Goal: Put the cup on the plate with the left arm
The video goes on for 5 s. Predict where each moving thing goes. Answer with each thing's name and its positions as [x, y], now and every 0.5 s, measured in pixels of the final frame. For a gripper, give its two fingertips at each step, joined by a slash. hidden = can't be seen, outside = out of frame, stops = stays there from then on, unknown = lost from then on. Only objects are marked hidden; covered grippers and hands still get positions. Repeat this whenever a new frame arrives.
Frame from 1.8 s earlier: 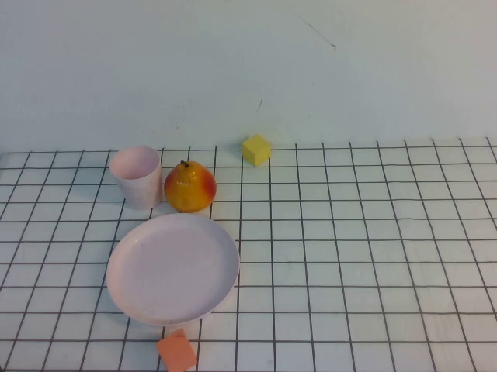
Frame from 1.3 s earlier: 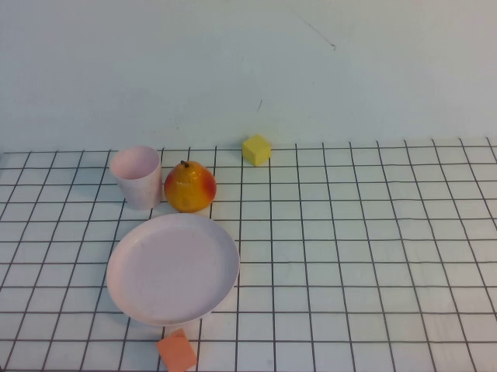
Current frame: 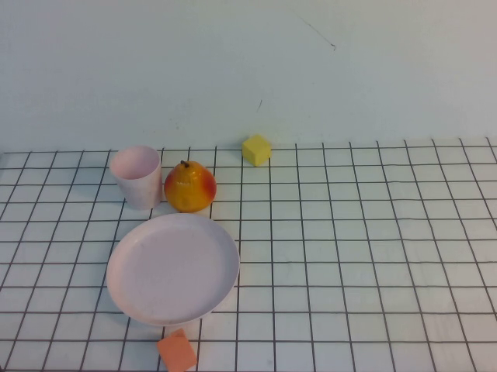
robot's left gripper: outside outside outside outside outside outside outside outside [36, 143]/[93, 139] [85, 141]/[130, 138] [99, 180]/[137, 179]

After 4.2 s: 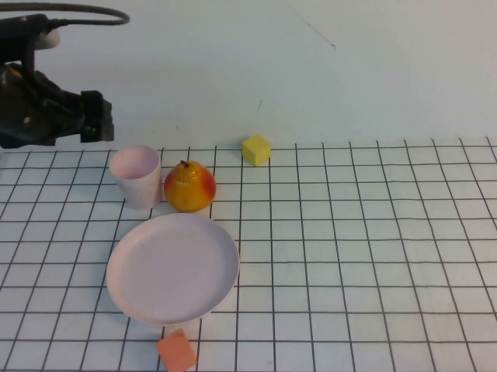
pink cup: [137, 177] [137, 177] [136, 176] [135, 172] [140, 182] [175, 245] [178, 251] [175, 250] stops
robot's left gripper: [60, 136]/[110, 132] [87, 152]/[130, 152] [110, 181]/[128, 181] [110, 156]/[111, 156] [117, 174]/[118, 174] [153, 233]/[155, 234] [158, 240]/[159, 240] [134, 225]/[160, 232] [93, 102]/[94, 102] [45, 98]/[46, 98] [41, 180]/[41, 180]

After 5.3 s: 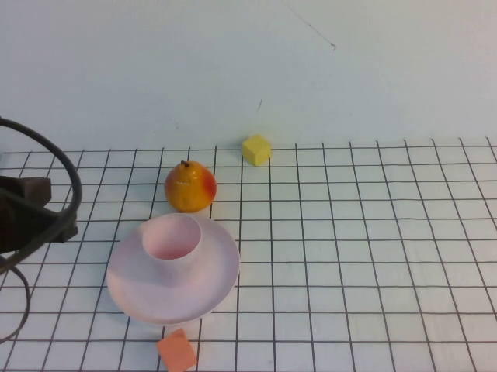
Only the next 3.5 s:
robot's left gripper: [46, 186]/[46, 186] [12, 187]/[12, 187] outside outside outside outside outside outside

